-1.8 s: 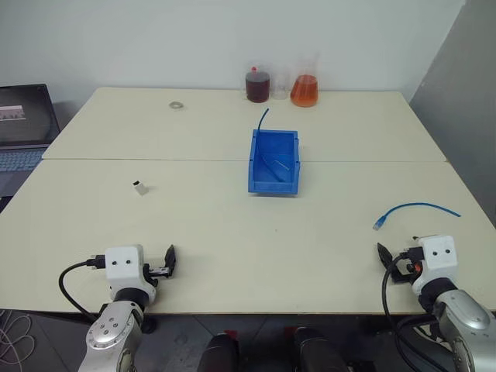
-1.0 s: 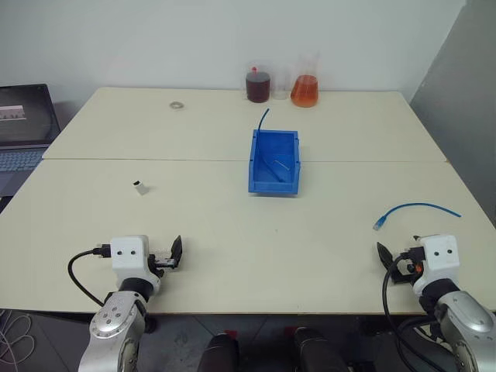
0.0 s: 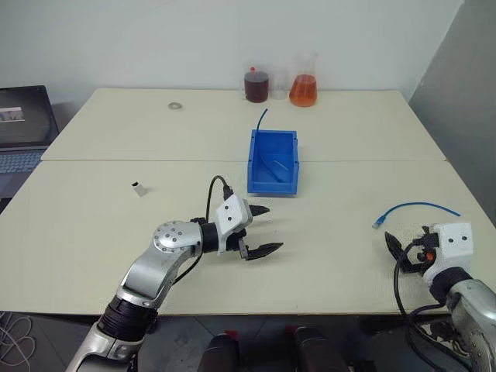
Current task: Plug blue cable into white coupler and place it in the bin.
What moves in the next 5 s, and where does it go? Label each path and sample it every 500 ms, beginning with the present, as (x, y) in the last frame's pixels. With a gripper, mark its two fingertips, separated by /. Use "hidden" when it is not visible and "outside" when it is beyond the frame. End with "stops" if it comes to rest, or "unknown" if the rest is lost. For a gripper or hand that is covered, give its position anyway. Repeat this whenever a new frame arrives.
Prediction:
blue ethernet cable: (415, 207) (415, 207) (415, 207) (415, 207) (369, 213) (324, 219) (276, 226) (257, 229) stops
left gripper: (270, 210)/(284, 243) (274, 205)/(286, 239) (274, 207)/(288, 239) (266, 204)/(281, 236) (242, 219)/(260, 249) (218, 235)/(239, 262) (182, 249)/(208, 271) (165, 252)/(195, 270) (137, 229)/(172, 236) (127, 207)/(164, 206) (177, 215)/(201, 230)
right gripper: (385, 232)/(422, 226) (395, 217)/(422, 194) (391, 223)/(390, 195) (390, 227)/(377, 197) (338, 226)/(331, 207) (286, 226)/(284, 217) (239, 232)/(239, 225) (228, 239)/(231, 217) (267, 227)/(272, 196) (290, 211)/(297, 179) (292, 210)/(299, 177)

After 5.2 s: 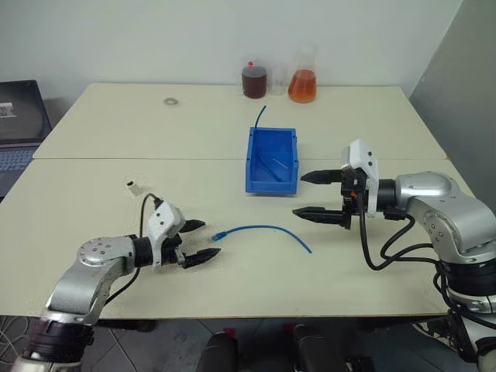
blue ethernet cable: (257, 229) (257, 229) (263, 229) (270, 229) (342, 124) (370, 126) (367, 116) (363, 124) (367, 121) stops
left gripper: (206, 223)/(222, 249) (219, 225)/(228, 253) (217, 233)/(220, 240) (225, 235)/(227, 241) (273, 160)/(276, 164) (289, 171)/(291, 174) (288, 188)/(291, 191) (283, 192)/(286, 195) (286, 192)/(288, 196) stops
right gripper: (292, 212)/(300, 178) (296, 212)/(306, 180) (298, 210)/(309, 178) (301, 207)/(313, 179) (289, 208)/(301, 194) (284, 183)/(290, 174) (284, 183)/(286, 175) (288, 186)/(291, 182) stops

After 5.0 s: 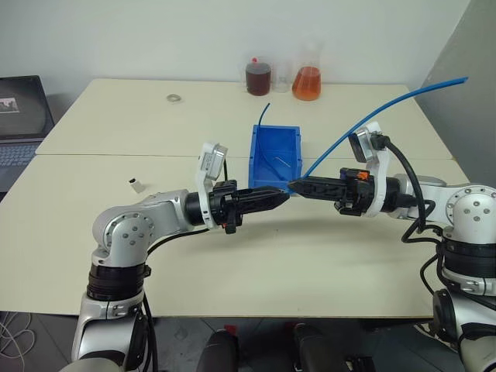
blue ethernet cable: (367, 120) (362, 122) (362, 118) (343, 112) (343, 109) (346, 108) (344, 109) (346, 111) (341, 129) (304, 190) (292, 214)
white coupler: (139, 188) (139, 188) (139, 188) (139, 188) hidden hidden hidden hidden (246, 229) (258, 247) (259, 245)
left gripper: (288, 192)/(291, 196) (272, 189)/(278, 204) (176, 191)/(205, 205) (118, 203)/(152, 200) (124, 194)/(157, 186) (127, 190)/(154, 180) (133, 190)/(144, 185) (158, 195)/(169, 194) (247, 227)/(254, 238) (260, 243)/(264, 256) (260, 241)/(265, 253)
right gripper: (287, 185)/(289, 182) (288, 187)/(290, 184) (288, 180)/(290, 177) (275, 172)/(277, 169) (277, 169)/(279, 166) (280, 167)/(281, 164) (279, 167)/(281, 164) (281, 168)/(282, 165) (281, 186)/(282, 182) (265, 228)/(265, 221) (259, 238)/(259, 231)

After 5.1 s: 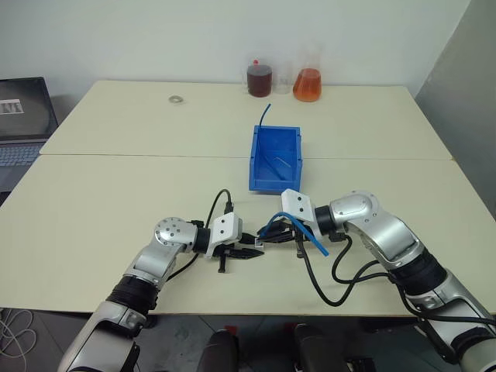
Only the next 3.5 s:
blue ethernet cable: (290, 219) (288, 223) (289, 226) (289, 227) (288, 230) (288, 231) (289, 228) (292, 222)
left gripper: (260, 241)/(265, 253) (260, 241)/(264, 252) (260, 240)/(265, 252) (260, 240)/(264, 251) (259, 239)/(263, 251) (258, 239)/(263, 251) (255, 233)/(260, 250) (250, 222)/(254, 248)

